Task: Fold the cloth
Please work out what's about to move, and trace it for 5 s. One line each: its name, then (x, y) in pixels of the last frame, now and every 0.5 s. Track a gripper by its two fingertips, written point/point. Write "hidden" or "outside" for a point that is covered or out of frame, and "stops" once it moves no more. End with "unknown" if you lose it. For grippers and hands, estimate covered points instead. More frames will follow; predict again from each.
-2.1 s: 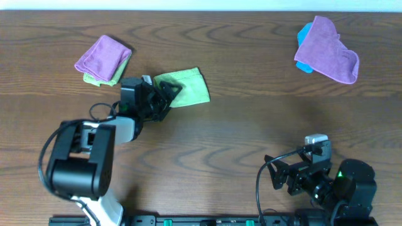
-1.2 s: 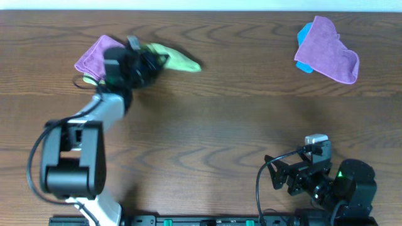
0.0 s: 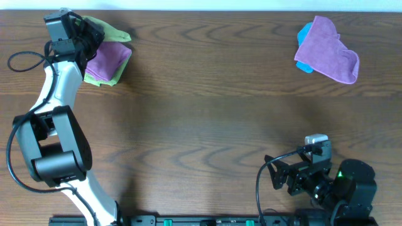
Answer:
folded green cloth: (102, 31) (104, 41) (106, 48) (104, 54) (104, 57) (104, 57) (104, 57) (103, 57) (99, 57) stops
robot's left gripper: (100, 29)/(101, 29) (101, 48)/(102, 48) (103, 61)/(103, 61) (92, 79)/(100, 67) (88, 79)/(103, 57) (82, 49)/(87, 42) (102, 47)/(102, 47) (103, 54)/(103, 54) (92, 52)/(92, 52) (95, 46)/(95, 46) (81, 52)/(100, 38)

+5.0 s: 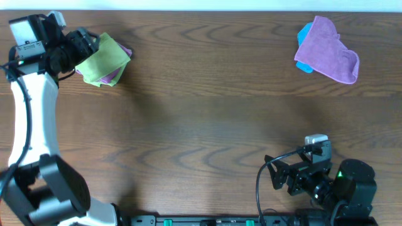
robot's left gripper: (81, 52)/(100, 38) (79, 80)/(105, 66) (73, 103)/(107, 97) (72, 119)/(112, 121) (97, 148)/(130, 148) (109, 155)/(139, 156) (111, 157)/(141, 160) (118, 156)/(147, 164) (104, 158)/(135, 161) (100, 160)/(131, 159) (100, 160)/(131, 159)

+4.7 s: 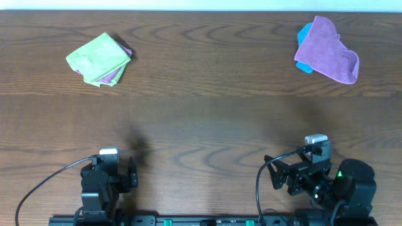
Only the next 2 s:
robot's right gripper: (267, 157)/(296, 149) (268, 156)/(297, 149) (277, 148)/(309, 143) (275, 151)/(307, 148) (274, 155)/(305, 152)

